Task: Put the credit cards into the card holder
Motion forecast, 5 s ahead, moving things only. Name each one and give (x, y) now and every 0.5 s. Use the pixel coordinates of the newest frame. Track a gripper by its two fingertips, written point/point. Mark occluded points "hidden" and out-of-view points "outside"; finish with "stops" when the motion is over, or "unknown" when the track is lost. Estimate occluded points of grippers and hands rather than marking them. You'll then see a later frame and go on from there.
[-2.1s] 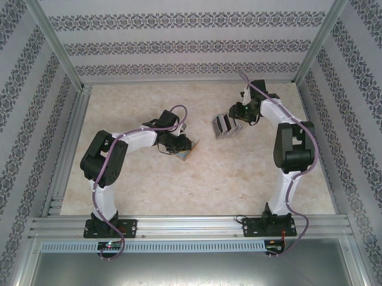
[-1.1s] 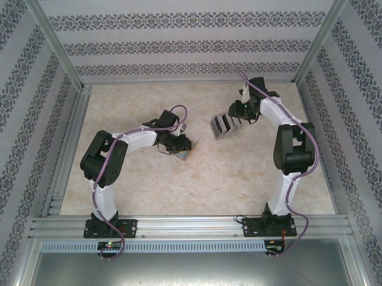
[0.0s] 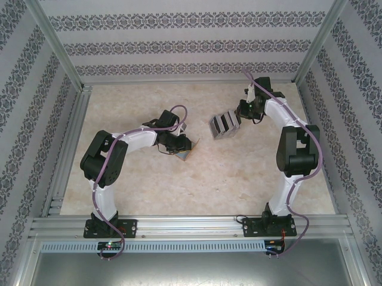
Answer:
black credit card: (238, 116) (239, 111) (213, 119) (202, 128) (197, 138) (201, 149) (201, 151) (199, 150) (191, 141) (182, 132) (186, 147)
robot's left gripper: (188, 150)/(191, 150) (188, 150)/(191, 150) (188, 151)/(191, 150) (188, 151)/(191, 150) (188, 151)/(190, 150) (185, 149)/(188, 149) (178, 144)/(182, 143) (175, 149)/(178, 149) (174, 152)/(177, 151) stops
robot's right gripper: (238, 114)/(239, 114) (241, 109)/(242, 109) (221, 113)/(222, 113) (197, 130)/(197, 130) (198, 135)/(199, 135) (201, 145)/(202, 145) (201, 147)/(201, 147) (203, 148)/(204, 148) (201, 134)/(202, 134) (185, 128)/(186, 128) (186, 145)/(186, 145)

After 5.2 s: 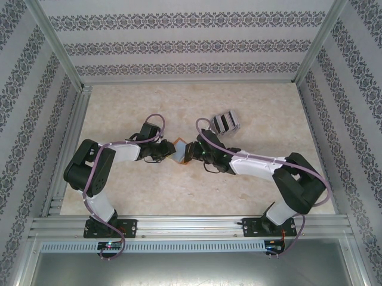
black credit card: (188, 153) (191, 155) (189, 154) (187, 153) (186, 151) (186, 150) (185, 148) stops
robot's left gripper: (172, 153)/(175, 152) (172, 153)/(175, 152) (172, 153)/(175, 151) (171, 152)/(175, 150) (164, 149)/(170, 146) (164, 148)/(169, 145) (165, 149)/(168, 148) (165, 150)/(168, 148) (167, 151)/(169, 149) stops
robot's right gripper: (191, 149)/(192, 149) (197, 154)/(197, 155) (192, 152)/(192, 153) (192, 152)/(192, 152) (191, 150)/(192, 150) (190, 148)/(190, 148) (191, 145)/(191, 145) (188, 144)/(189, 144) (186, 144)/(186, 144) (184, 144)/(185, 145) (186, 146)/(189, 148)

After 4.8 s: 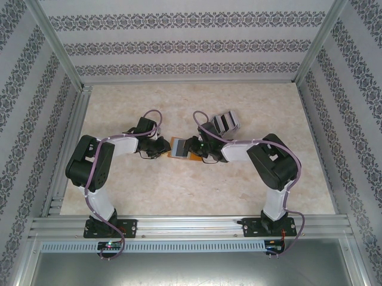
robot's left gripper: (168, 152)/(170, 150) (168, 152)/(171, 151) (168, 152)/(171, 151) (168, 152)/(171, 151) (168, 152)/(171, 151) (166, 151)/(169, 150) (167, 142)/(170, 141) (170, 146)/(173, 144) stops

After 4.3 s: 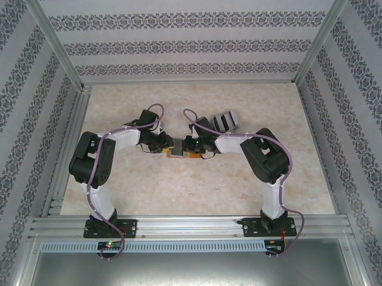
black credit card: (177, 147) (177, 147) (177, 147) (177, 147) (178, 146) (177, 145) (177, 143) (179, 142) (181, 141) (184, 142) (185, 143)
robot's left gripper: (170, 148)/(174, 147) (170, 149)/(173, 147) (169, 149)/(173, 147) (170, 149)/(174, 147) (173, 149)/(174, 148) (174, 146)/(174, 146) (173, 145)/(173, 145) (177, 143)/(179, 142) (180, 143)/(185, 142) (183, 143)/(188, 142) (184, 139)/(189, 138)
robot's right gripper: (183, 148)/(184, 149) (183, 148)/(184, 149) (183, 148)/(184, 149) (182, 148)/(184, 149) (182, 148)/(184, 149) (186, 147)/(188, 148) (198, 155)/(200, 156) (195, 154)/(197, 155) (195, 154)/(197, 155) (198, 155)/(200, 156) (210, 145)/(213, 145)

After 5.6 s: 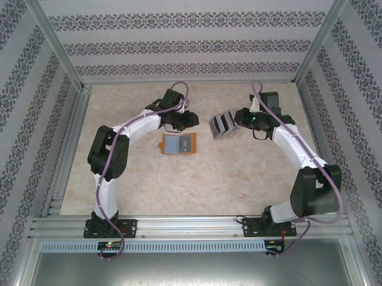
robot's left gripper: (193, 126)/(198, 124) (202, 122)/(207, 120) (208, 119)/(213, 117) (213, 122)/(219, 120) (213, 122)/(219, 120) (212, 125)/(217, 123) stops
robot's right gripper: (236, 118)/(238, 119) (244, 112)/(248, 114) (242, 116)/(249, 118) (242, 115)/(251, 119) (235, 119)/(243, 122) (233, 117)/(240, 120) (230, 119)/(237, 122) stops

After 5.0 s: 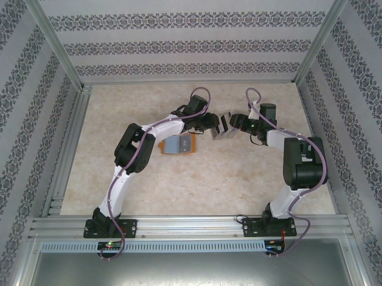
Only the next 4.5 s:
gold credit card: hidden hidden hidden (236, 120) (236, 117) (235, 116) (230, 112) (226, 109) (224, 108) (223, 108)
robot's left gripper: (211, 126)/(217, 124) (211, 126)/(217, 124) (211, 126)/(217, 124) (211, 126)/(217, 124) (211, 126)/(217, 124) (213, 122)/(219, 121) (216, 118)/(220, 116) (217, 114)/(220, 111) (219, 111)/(220, 109) (219, 109)/(219, 109)
robot's right gripper: (230, 119)/(237, 122) (230, 117)/(236, 119) (232, 118)/(236, 119) (237, 118)/(238, 118) (241, 114)/(241, 114) (240, 114)/(240, 114) (237, 112)/(237, 112) (232, 108)/(232, 108) (230, 108)/(230, 108) (229, 109)/(229, 109)

